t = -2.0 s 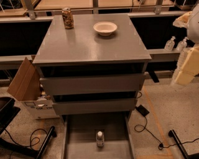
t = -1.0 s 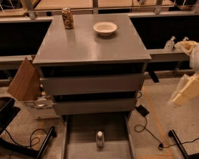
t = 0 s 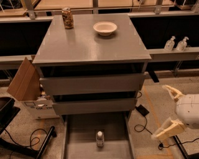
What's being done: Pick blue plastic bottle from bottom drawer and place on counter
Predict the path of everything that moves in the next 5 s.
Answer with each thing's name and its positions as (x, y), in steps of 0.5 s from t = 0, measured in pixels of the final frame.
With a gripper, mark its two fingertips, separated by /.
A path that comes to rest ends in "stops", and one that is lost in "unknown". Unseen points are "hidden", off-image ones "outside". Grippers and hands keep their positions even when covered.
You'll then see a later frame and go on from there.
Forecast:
robot gripper: (162, 87)/(152, 137) (159, 87)/(149, 137) (152, 93)/(141, 140) (141, 102)/(131, 145) (129, 110)/(120, 150) (120, 116)/(112, 152) (117, 116)/(110, 151) (110, 115)/(106, 148) (107, 117)/(104, 147) (105, 121)/(103, 147) (103, 126)/(100, 147)

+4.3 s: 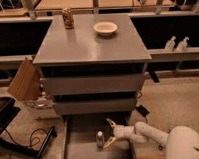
clear plastic water bottle: (100, 139) (100, 139) (99, 140) (99, 140) (98, 141) (97, 139) (97, 137) (96, 131) (97, 120) (96, 110) (95, 99)
robot gripper: (106, 119)/(104, 148) (104, 124)/(101, 147) (101, 130)/(98, 147) (99, 134)/(96, 146) (98, 134)/(95, 145) (97, 133)/(95, 145) (97, 130)/(95, 142) (96, 124)/(94, 138) (98, 112)/(95, 127) (97, 102)/(93, 117) (96, 92)/(91, 107)

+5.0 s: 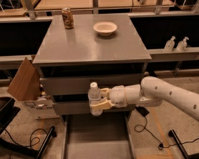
clear plastic water bottle: (95, 99) (99, 76) (102, 52) (107, 30) (117, 23) (126, 26) (127, 31) (126, 34) (125, 34) stops
robot gripper: (96, 92)/(91, 107) (99, 70)/(93, 82) (103, 49)/(95, 58) (108, 29)/(100, 36) (118, 22)/(109, 28) (126, 24)/(118, 30) (127, 30)/(119, 35) (126, 32)/(118, 37) (125, 32)/(117, 37) (124, 32)/(116, 37) (125, 30)/(116, 38)

